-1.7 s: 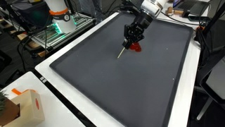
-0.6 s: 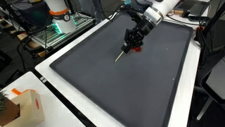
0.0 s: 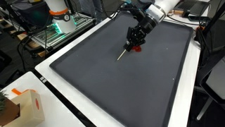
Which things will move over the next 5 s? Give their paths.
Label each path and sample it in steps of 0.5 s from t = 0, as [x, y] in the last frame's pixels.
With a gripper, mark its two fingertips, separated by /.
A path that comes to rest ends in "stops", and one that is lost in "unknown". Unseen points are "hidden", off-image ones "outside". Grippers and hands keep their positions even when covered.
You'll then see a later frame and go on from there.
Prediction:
thin wooden stick: [122, 55] [124, 52] [126, 50] [130, 44] [135, 38] [136, 33] [137, 29] [137, 29] [138, 31] [138, 34] [138, 37]
gripper: [126, 49]/[127, 50] [127, 47]/[129, 48] [130, 44]/[131, 45] [133, 39]/[134, 39] [137, 31]/[139, 32] [140, 25]/[141, 25] [140, 23]/[140, 22] [140, 24]/[140, 23] [140, 27]/[141, 26] [141, 29]/[141, 28] [140, 32]/[140, 31]

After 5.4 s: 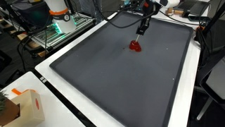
thin wooden stick: [137, 39] [135, 41] [135, 41] [135, 40] [135, 39] [137, 34] [139, 31] [138, 36] [134, 44] [131, 51] [131, 54]
gripper: [139, 34]/[139, 33] [138, 37]/[138, 36] [137, 38]/[137, 37] [137, 38]/[137, 37] [138, 33]/[138, 32] [140, 26]/[140, 25] [141, 25]/[142, 24] [140, 29]/[141, 29] [137, 37]/[138, 37] [134, 45]/[135, 45] [134, 48]/[135, 48]

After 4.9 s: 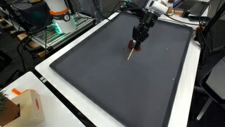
thin wooden stick: [131, 54] [131, 54] [131, 54] [130, 53] [128, 52] [128, 46] [132, 38] [137, 29] [142, 26] [144, 28] [145, 31]
gripper: [133, 48]/[135, 48] [134, 48]/[135, 48] [134, 48]/[135, 48] [133, 47]/[134, 48] [132, 46]/[132, 46] [131, 40]/[132, 41] [135, 32]/[136, 31] [139, 23]/[140, 21] [143, 23]/[144, 21] [143, 27]/[143, 25] [146, 30]/[146, 28]

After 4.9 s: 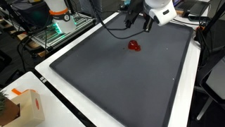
thin wooden stick: [146, 31] [144, 32] [143, 33] [143, 33] [142, 33] [143, 33] [144, 34] [143, 35] [144, 34] [144, 29] [140, 25]
gripper: [146, 30]/[146, 28] [145, 31]/[146, 29] [145, 31]/[145, 29] [144, 31]/[145, 29] [144, 31]/[145, 29] [145, 31]/[146, 29] [146, 32]/[147, 31] [146, 34]/[147, 32] [146, 32]/[147, 31] [144, 25]/[144, 24] [140, 20]/[141, 19]

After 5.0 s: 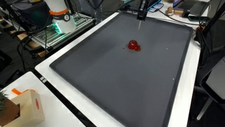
thin wooden stick: [140, 25] [139, 24] [139, 23] [137, 27] [133, 33] [133, 37] [132, 39] [131, 41] [130, 43] stops
gripper: [140, 20]/[141, 19] [140, 18]/[141, 16] [141, 17]/[141, 15] [138, 21]/[139, 19] [134, 28]/[134, 27] [133, 32]/[133, 31] [132, 35]/[132, 33] [131, 38]/[131, 36] [130, 40]/[131, 39] stops

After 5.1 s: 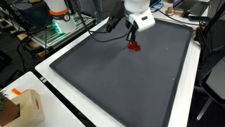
thin wooden stick: [130, 44] [132, 43] [135, 40] [136, 36] [137, 31] [137, 28] [133, 33] [130, 39] [129, 42] [128, 46] [127, 49]
gripper: [130, 41]/[131, 40] [131, 40]/[132, 39] [135, 36]/[136, 35] [139, 29]/[140, 27] [140, 23]/[141, 22] [138, 21]/[139, 21] [135, 27]/[136, 26] [133, 33]/[134, 33] [132, 36]/[133, 36] [132, 40]/[133, 40] [131, 44]/[132, 44]

